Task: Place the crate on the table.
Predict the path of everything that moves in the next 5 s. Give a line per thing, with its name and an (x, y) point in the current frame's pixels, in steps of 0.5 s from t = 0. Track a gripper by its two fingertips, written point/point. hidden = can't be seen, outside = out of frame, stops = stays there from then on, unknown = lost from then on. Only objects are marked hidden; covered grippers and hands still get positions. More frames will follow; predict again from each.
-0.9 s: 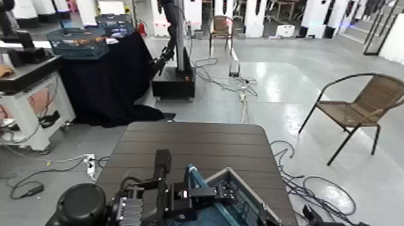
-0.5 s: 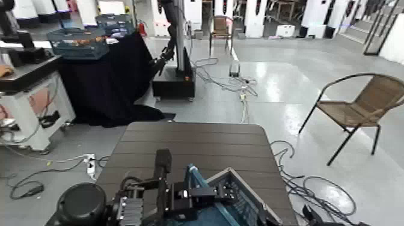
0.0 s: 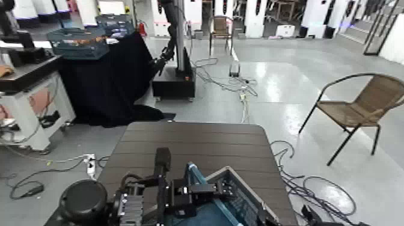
blue plastic crate with handle: (213, 216) (211, 209) (209, 202) (204, 198) (200, 195) stops
robot's left gripper: (233, 192)/(233, 191) (229, 179)/(229, 178) (229, 169)/(229, 168) (224, 164)/(224, 164) (220, 164)/(220, 163) (218, 165)/(218, 158) (206, 171)/(207, 153) (188, 169)/(193, 153) (159, 157)/(172, 149) (135, 153)/(158, 153) (123, 174)/(155, 181)
robot's right gripper: (262, 211)/(305, 211) (261, 211)/(304, 211) (260, 210)/(302, 210) (258, 208)/(300, 209) (256, 207)/(298, 207) (256, 207)/(298, 207) (258, 207)/(300, 207) (259, 208)/(301, 208) (260, 209)/(302, 209) (261, 209)/(304, 210) (264, 209)/(306, 211)

